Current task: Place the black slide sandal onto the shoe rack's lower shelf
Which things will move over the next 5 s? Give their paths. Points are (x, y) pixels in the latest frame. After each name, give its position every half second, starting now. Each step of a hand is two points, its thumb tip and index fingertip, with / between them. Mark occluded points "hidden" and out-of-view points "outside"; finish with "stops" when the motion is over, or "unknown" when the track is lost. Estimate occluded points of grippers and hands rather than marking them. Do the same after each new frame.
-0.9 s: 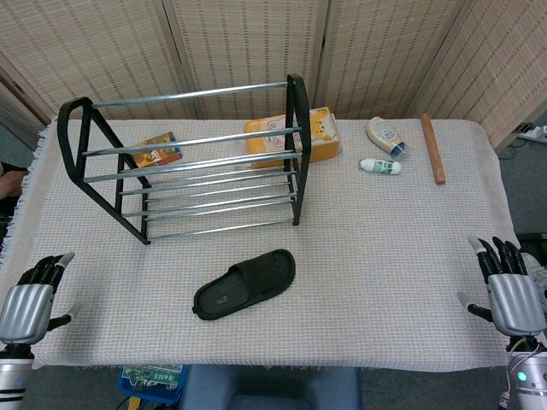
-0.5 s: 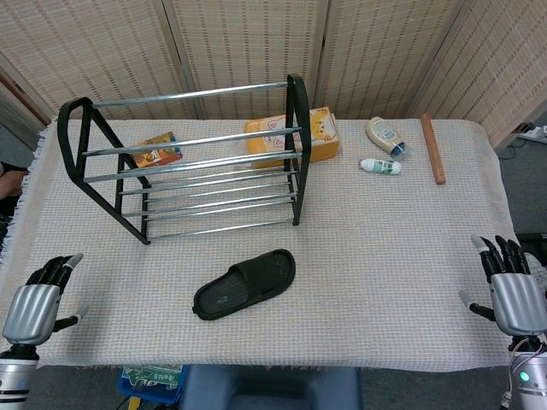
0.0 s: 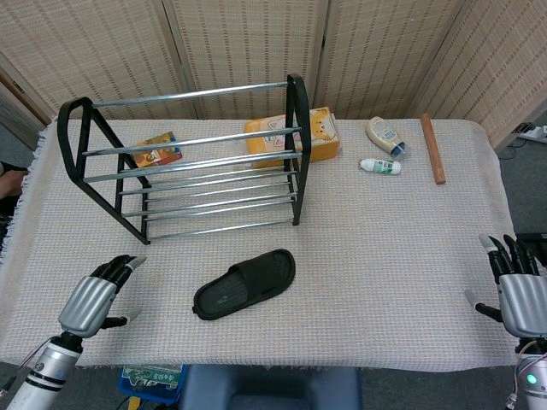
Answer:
black slide sandal: (245, 284) (245, 284) (245, 284) (245, 284) (247, 284) (251, 277) (245, 267) (233, 250) (217, 230) (200, 215) (197, 211)
left robot hand: (139, 311)/(145, 257) (193, 326)/(210, 271) (202, 329)/(226, 272) (216, 321)/(234, 267) (222, 320)/(238, 264) (230, 312)/(235, 274) (221, 306)/(226, 276) (214, 288)/(214, 262) (209, 265)/(201, 242) (200, 248)/(188, 226) (200, 242)/(179, 215)
right robot hand: (466, 291)/(480, 236) (468, 292)/(481, 237) (470, 293)/(484, 237) (472, 294)/(487, 238) (474, 295)/(489, 239) (474, 295)/(489, 239) (473, 294)/(488, 239) (473, 294)/(488, 238) (474, 295)/(490, 239) (476, 295)/(492, 239) (478, 296)/(495, 239)

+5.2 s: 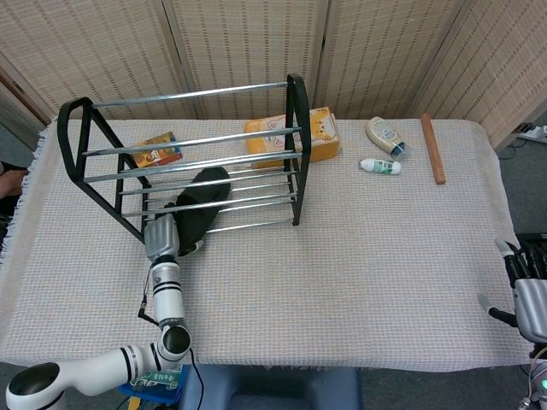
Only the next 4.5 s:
black slide sandal: (199, 211) (205, 211) (203, 211) (203, 211) (203, 211) (203, 211) (207, 210) (212, 209) (215, 202) (215, 202)
left robot hand: (203, 242)/(178, 210) (205, 245)/(180, 198) (205, 252)/(190, 198) (186, 274)/(181, 218) (161, 289)/(161, 239) (156, 292)/(159, 244) (172, 289)/(175, 243) (191, 290)/(198, 243) (212, 288)/(220, 240) (206, 285)/(210, 234)

